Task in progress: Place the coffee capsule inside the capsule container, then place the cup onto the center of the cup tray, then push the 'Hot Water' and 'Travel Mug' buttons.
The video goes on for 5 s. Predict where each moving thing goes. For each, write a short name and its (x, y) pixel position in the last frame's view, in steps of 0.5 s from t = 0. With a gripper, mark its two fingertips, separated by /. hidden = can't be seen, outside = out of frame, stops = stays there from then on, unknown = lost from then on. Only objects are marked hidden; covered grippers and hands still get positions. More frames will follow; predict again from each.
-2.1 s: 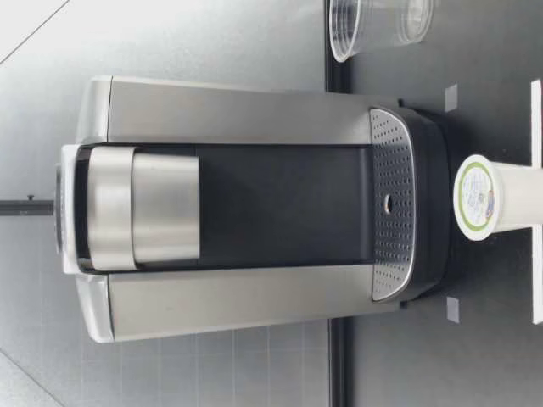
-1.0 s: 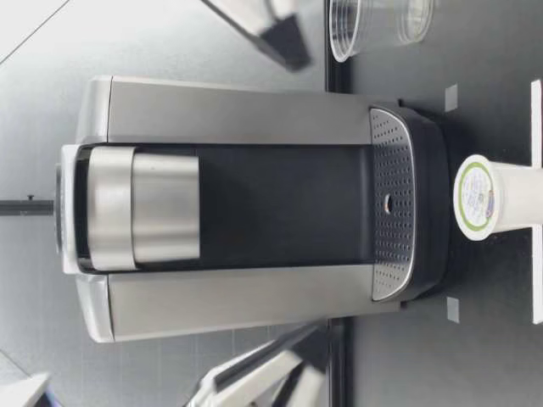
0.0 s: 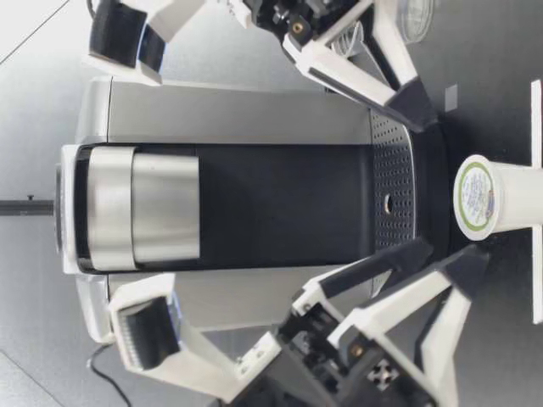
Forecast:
white coffee capsule: (502, 197) (502, 197) (502, 197) (492, 204) (481, 211) (471, 218) (424, 230) (412, 230) (407, 226) (380, 214) (326, 201)
silver coffee machine lid: (96, 209) (96, 209) (96, 209) (96, 209) (96, 209) (96, 209) (96, 209) (92, 209) (72, 209) (44, 209) (27, 209)
left gripper: (483, 251)/(427, 244) (515, 231)/(452, 223) (521, 200)/(462, 194) (505, 203)/(451, 198) (489, 206)/(440, 201) (473, 209)/(429, 204) (421, 221)/(385, 214) (409, 221)/(374, 214) (404, 216)/(369, 210) (374, 206)/(340, 200) (315, 195)/(282, 190)
right gripper: (433, 124)/(420, 131) (457, 134)/(445, 142) (470, 144)/(456, 153) (401, 160)/(386, 167) (333, 176)/(317, 181) (264, 192)/(248, 195) (139, 184)/(130, 184) (91, 182)/(83, 181) (41, 182)/(36, 179) (0, 177)/(1, 173) (0, 174)/(4, 170)

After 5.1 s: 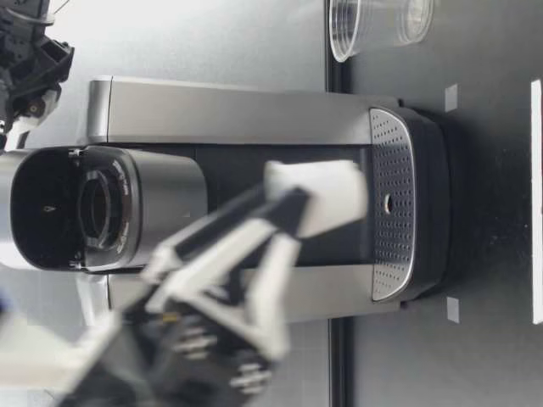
white coffee capsule: (316, 198) (93, 213) (27, 215) (34, 210) (48, 210) (68, 209) (93, 208) (93, 209) (93, 209) (95, 209) hidden
silver coffee machine lid: (24, 209) (24, 209) (24, 209) (24, 209) (24, 209) (24, 209) (24, 209) (24, 209) (24, 209) (28, 209) (51, 209)
left gripper: (303, 192)/(271, 187) (82, 216)/(54, 193) (28, 216)/(0, 201) (43, 211)/(2, 197) (60, 209)/(15, 195) (76, 207)/(25, 194) (76, 212)/(23, 204) (46, 243)/(16, 239) (72, 297)/(57, 293) (80, 319)/(65, 315) (81, 326)/(65, 321)
right gripper: (0, 174)/(4, 170) outside outside outside outside outside outside outside (4, 170)/(14, 167) (1, 176)/(8, 174) (16, 175)/(18, 173)

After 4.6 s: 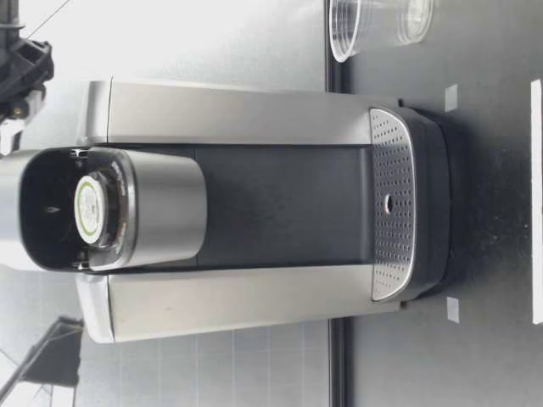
clear plastic cup: (379, 17) (379, 17) (379, 17) (379, 17) (379, 17) (379, 17) (379, 17) (378, 12) (355, 36) (318, 125) (328, 181)
silver coffee machine lid: (29, 209) (56, 209) (84, 209) (95, 209) stops
left gripper: (80, 323)/(64, 319) (81, 326)/(65, 322) (83, 329)/(66, 325) (101, 334)/(85, 329) (131, 340)/(116, 334) (160, 345)/(146, 339) (175, 349)/(162, 342) (177, 350)/(164, 343) (178, 352)/(164, 344) (185, 357)/(171, 348) (189, 363)/(175, 354)
right gripper: (0, 178)/(7, 176) (20, 175)/(20, 172) (40, 171)/(34, 168) outside outside outside outside outside outside (294, 77)/(301, 70) (304, 137)/(310, 129)

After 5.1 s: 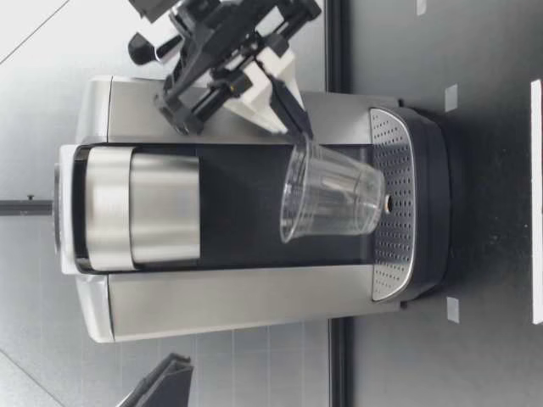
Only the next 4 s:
clear plastic cup: (330, 192) (340, 197) (346, 194) stops
left gripper: (190, 364)/(176, 355) (192, 366)/(178, 357) (195, 379)/(180, 370) (163, 388)/(149, 379) (136, 361)/(121, 356) (81, 352)/(64, 348) (65, 351)/(47, 348) (86, 345)/(68, 343) (76, 344)/(57, 343)
right gripper: (305, 148)/(312, 141) (314, 154)/(322, 145) (307, 153)/(319, 141) (269, 135)/(284, 119) (150, 85)/(165, 79) (45, 66)/(60, 65) (31, 64)/(48, 62) (43, 54)/(60, 53) (24, 49)/(42, 48)

